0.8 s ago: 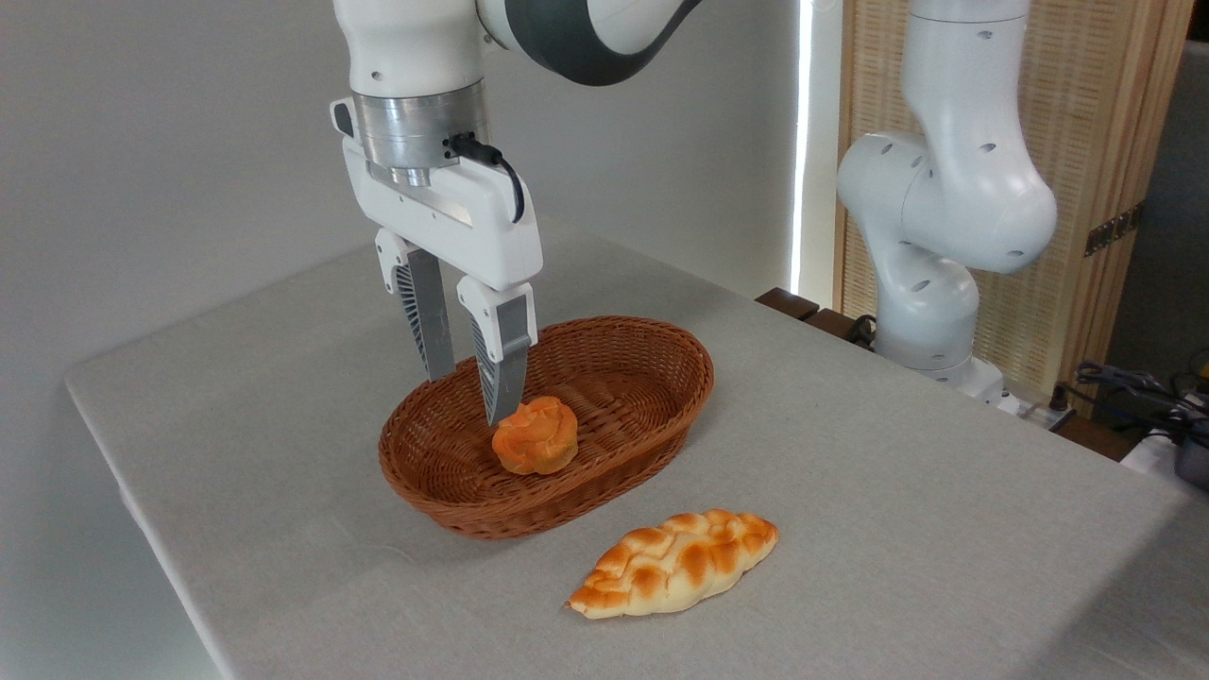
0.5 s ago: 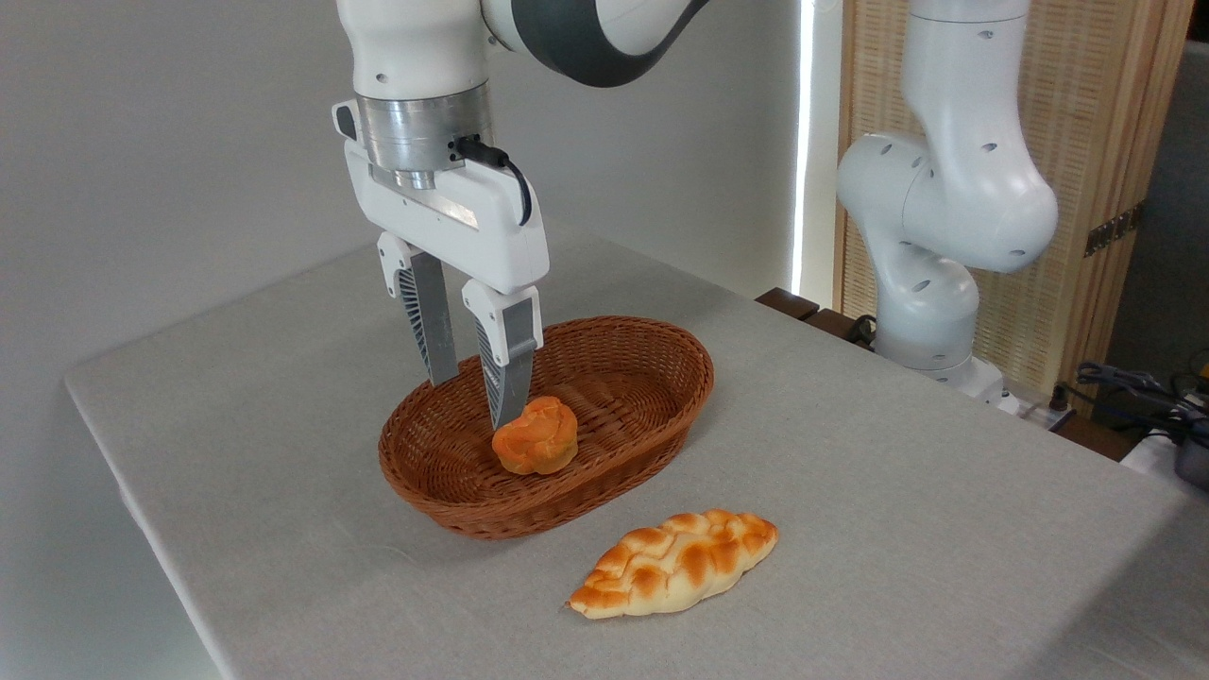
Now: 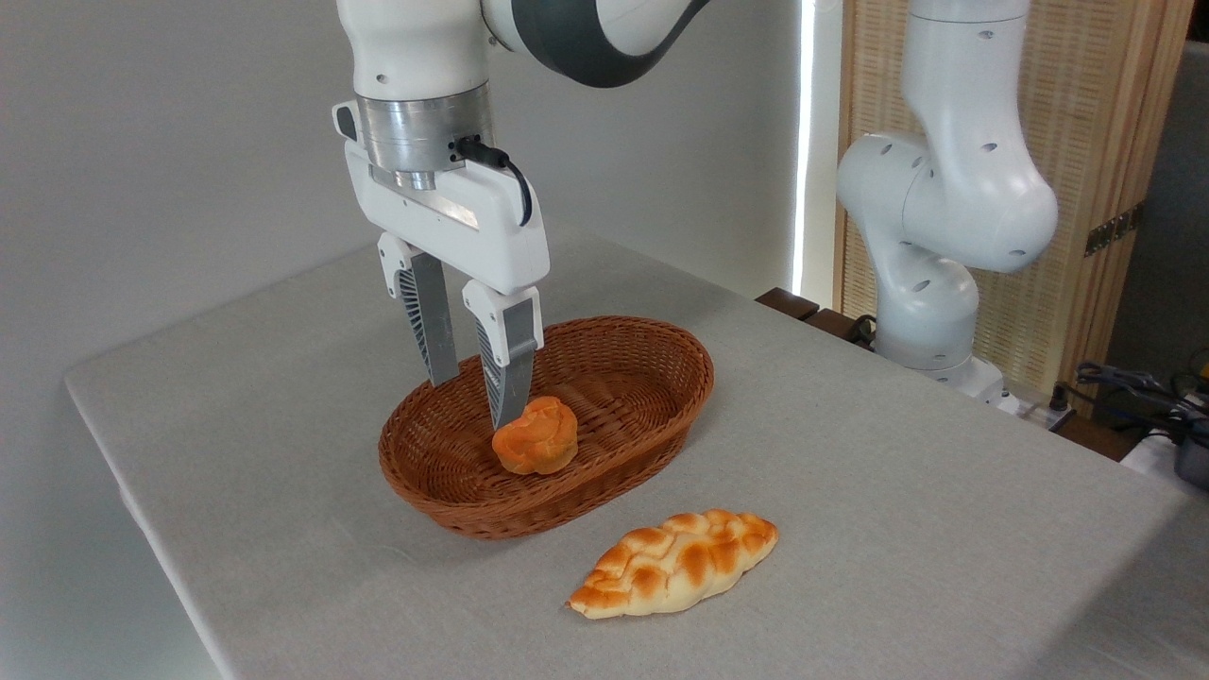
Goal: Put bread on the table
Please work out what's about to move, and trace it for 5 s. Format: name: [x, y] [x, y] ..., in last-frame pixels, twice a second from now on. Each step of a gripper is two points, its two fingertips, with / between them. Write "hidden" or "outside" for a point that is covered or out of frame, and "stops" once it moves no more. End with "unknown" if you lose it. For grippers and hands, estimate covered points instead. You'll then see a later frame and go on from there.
round orange bread bun: [535, 434] [535, 434] [535, 434] [535, 434] [535, 434] [533, 430] [532, 425] [538, 424] [549, 424] [607, 466] [705, 546]
robot gripper: [444, 383]/[504, 427] [444, 383]/[504, 427] [457, 390]/[516, 434] [470, 397]/[527, 441] [484, 404]/[538, 448] [498, 410]/[547, 452] [512, 415]/[556, 456] [522, 414]/[567, 456] [529, 409]/[581, 454] [583, 445]/[644, 494] [673, 519]/[746, 578]

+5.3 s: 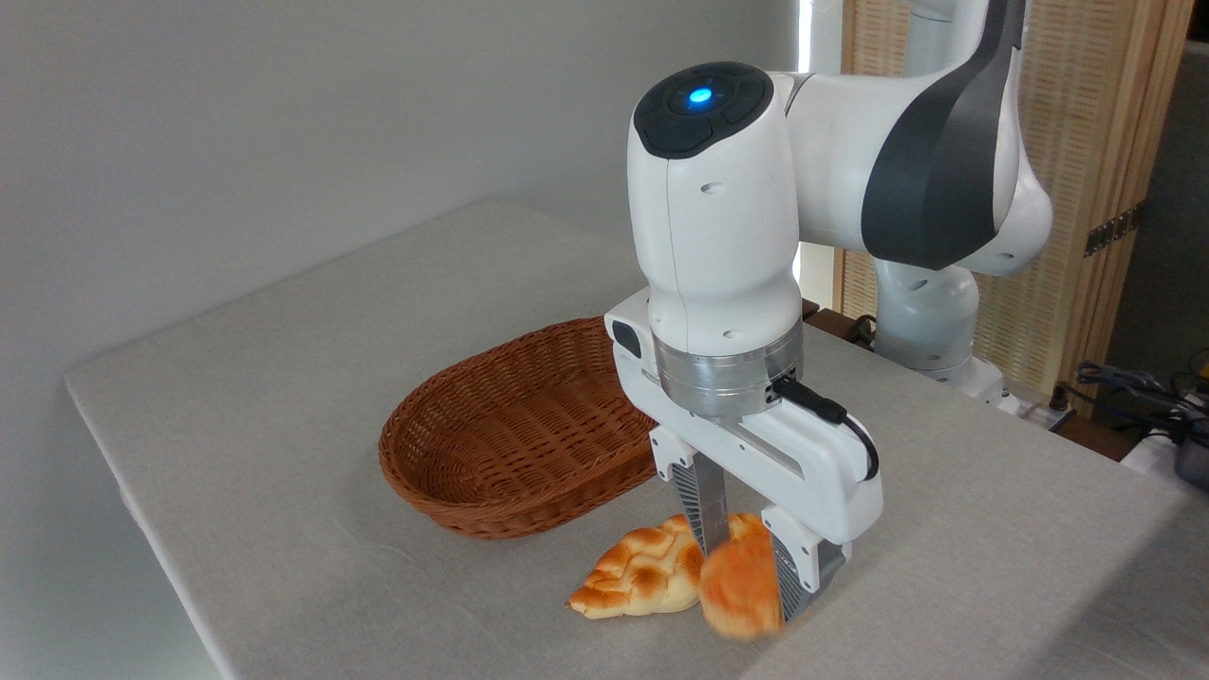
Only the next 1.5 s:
round orange bread bun: [750, 586] [751, 598] [751, 611] [752, 623]
robot gripper: [714, 555]/[793, 621] [637, 491]/[713, 550] [560, 426]/[632, 478] [484, 361]/[552, 406]

